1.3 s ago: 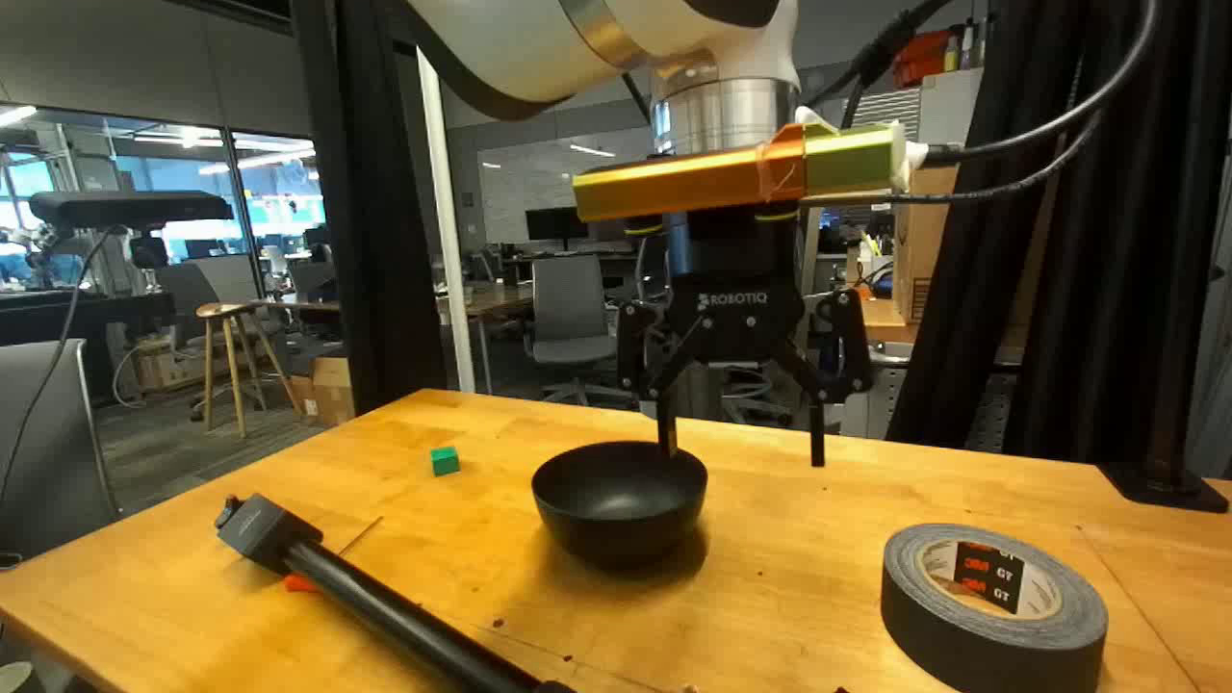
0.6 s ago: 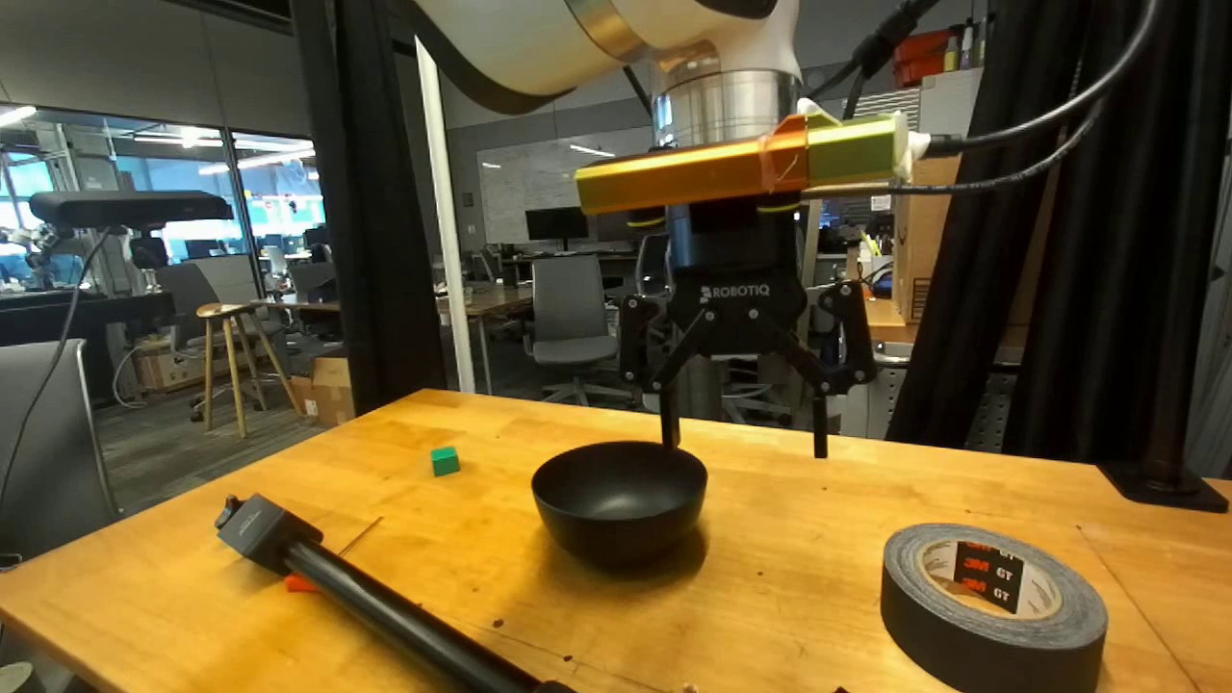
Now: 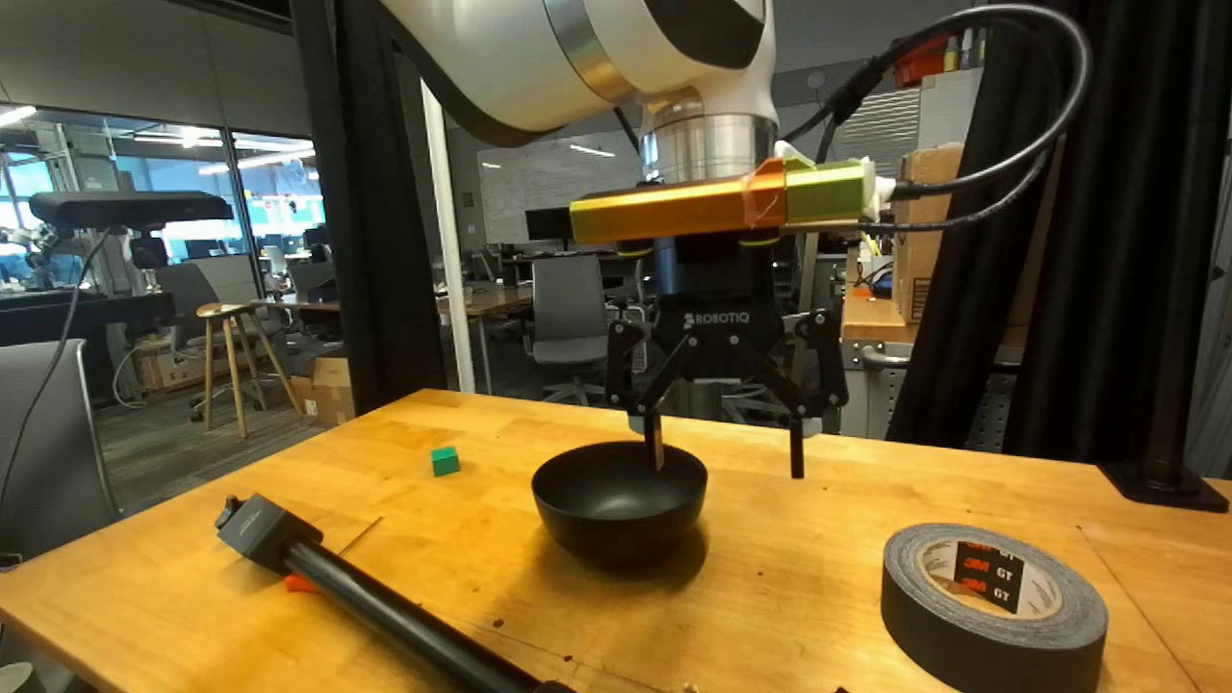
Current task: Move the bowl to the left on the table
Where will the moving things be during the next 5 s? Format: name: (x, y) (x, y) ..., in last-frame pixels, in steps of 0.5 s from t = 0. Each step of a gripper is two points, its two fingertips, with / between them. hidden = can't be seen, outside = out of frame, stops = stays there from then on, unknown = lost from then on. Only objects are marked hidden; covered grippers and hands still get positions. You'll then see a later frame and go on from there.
black bowl: (620, 504) (620, 504) (620, 504) (620, 504) (620, 504) (620, 505) (630, 510) (620, 512) (589, 508) (537, 508) (489, 512)
gripper: (793, 476)/(661, 471) (787, 454)/(670, 453) (776, 401)/(676, 404) (721, 416)/(631, 417) (739, 473)/(645, 468) (766, 518)/(668, 507) (746, 534)/(697, 529) (715, 515)/(707, 515) (695, 488)/(689, 489) (626, 479)/(621, 481) (582, 481)/(577, 483)

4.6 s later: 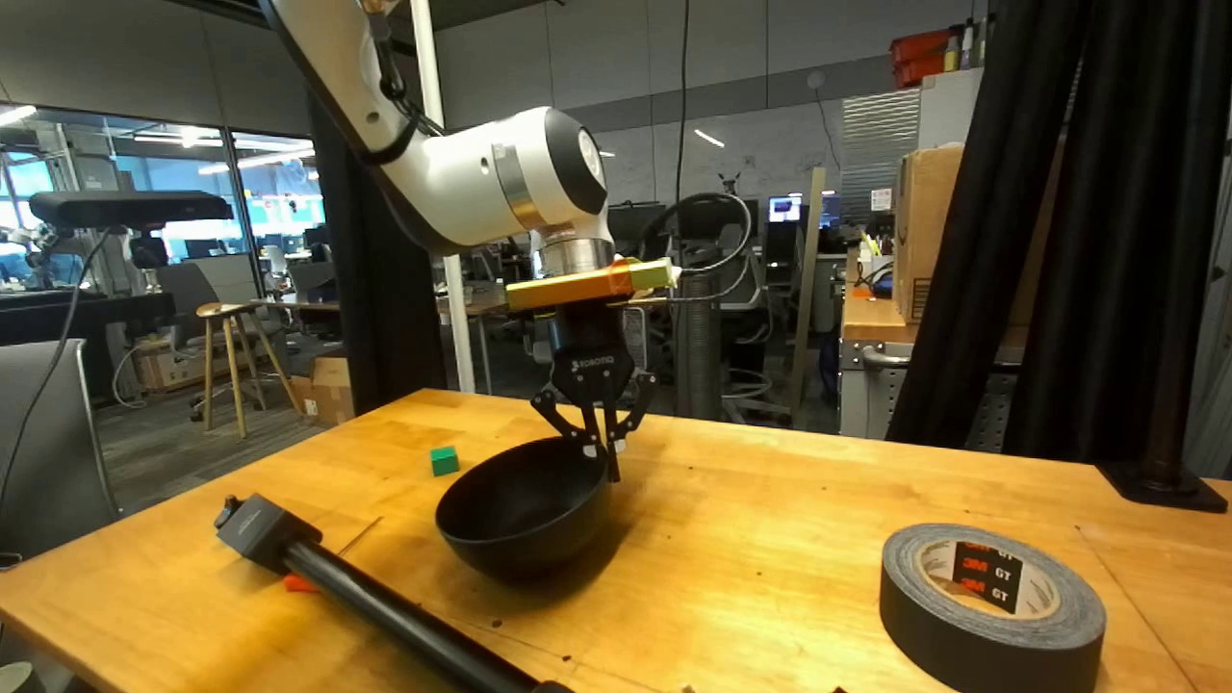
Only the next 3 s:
black bowl: (524, 508) (482, 512) (464, 514) stops
gripper: (616, 480)/(610, 481) (573, 481)/(568, 482) (557, 483)/(552, 484) (566, 492)/(536, 499) stops

